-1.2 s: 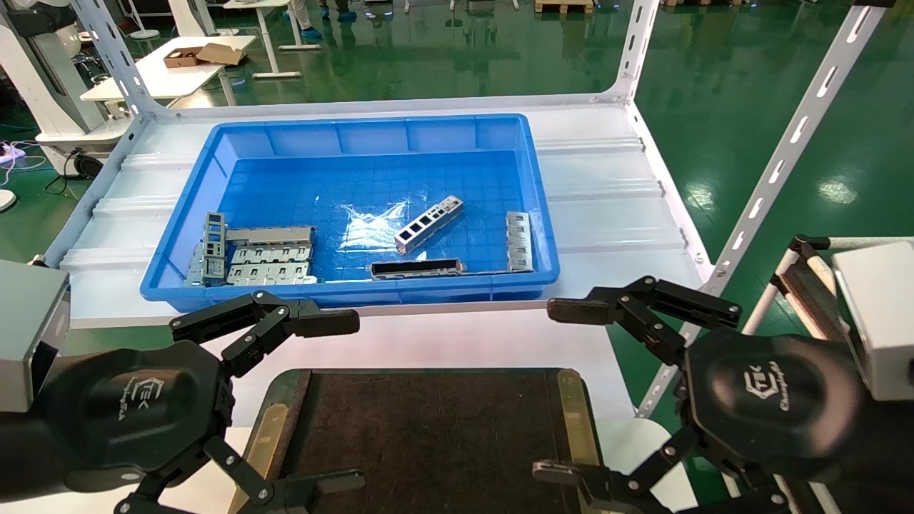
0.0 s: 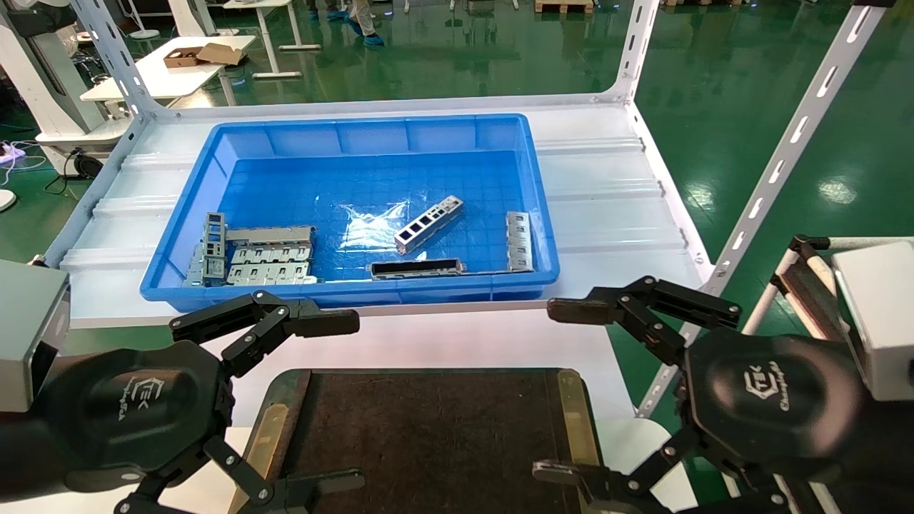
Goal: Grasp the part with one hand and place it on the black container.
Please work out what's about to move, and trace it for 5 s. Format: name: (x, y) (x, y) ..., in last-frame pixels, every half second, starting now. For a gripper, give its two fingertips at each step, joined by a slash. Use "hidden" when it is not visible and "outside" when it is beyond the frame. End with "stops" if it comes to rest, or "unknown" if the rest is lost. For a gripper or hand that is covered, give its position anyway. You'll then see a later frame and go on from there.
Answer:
perforated silver metal part: (430, 224) (430, 224) (430, 224) (430, 224) (430, 224) (430, 224) (430, 222) (432, 216) (431, 194) (442, 174) (465, 254)
robot's left gripper: (306, 459)/(313, 328) (344, 393)/(337, 286) (401, 259)/(374, 197) (432, 217)/(399, 174) (440, 225)/(407, 187) (434, 237)/(401, 203) (433, 240)/(407, 214) (427, 235)/(415, 224) (422, 196)/(414, 190) (432, 166)/(424, 159) (443, 255)/(438, 245)
robot's right gripper: (554, 449)/(561, 325) (554, 449)/(561, 325) (555, 449)/(561, 325) (555, 449)/(561, 325) (555, 449)/(561, 325) (552, 445)/(559, 327) (541, 425)/(547, 340) (533, 397)/(536, 361) (533, 382)/(533, 375) stops

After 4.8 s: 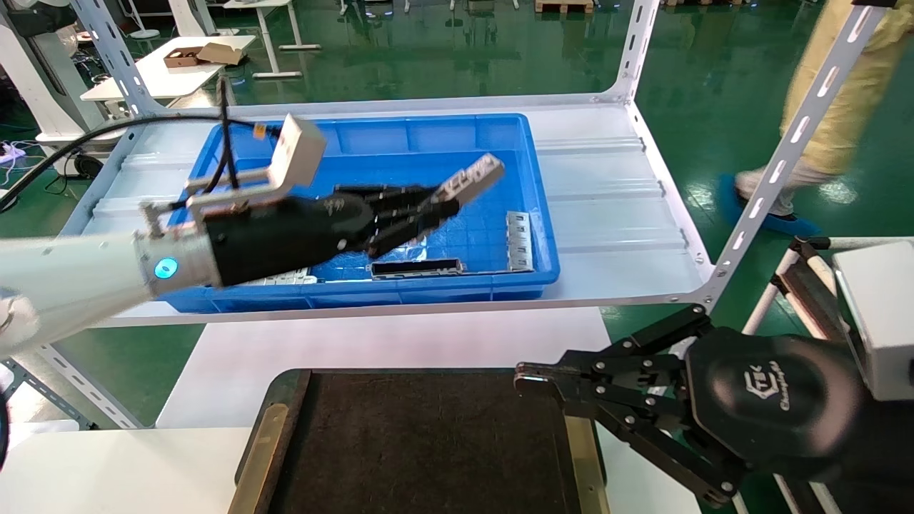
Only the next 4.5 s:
perforated silver metal part: (457, 190) (477, 351) (460, 430) (432, 420) (416, 421) (412, 427) (414, 432) (416, 437) stops
robot's left gripper: (438, 204)/(431, 195) (442, 353)/(438, 341) (441, 437)/(434, 429) (424, 436)/(415, 433) (409, 433)/(400, 434) (409, 439)/(400, 440) (409, 447)/(399, 449) (412, 431)/(395, 434) (412, 402)/(379, 403) (386, 418)/(347, 400)
robot's right gripper: (533, 381)/(533, 375) (533, 381)/(533, 375) (533, 381)/(533, 375) (533, 381)/(533, 375) (533, 381)/(533, 375) (533, 381)/(533, 375) (533, 382)/(533, 375) (533, 390)/(535, 368) (538, 417)/(543, 346) (550, 442)/(556, 329)

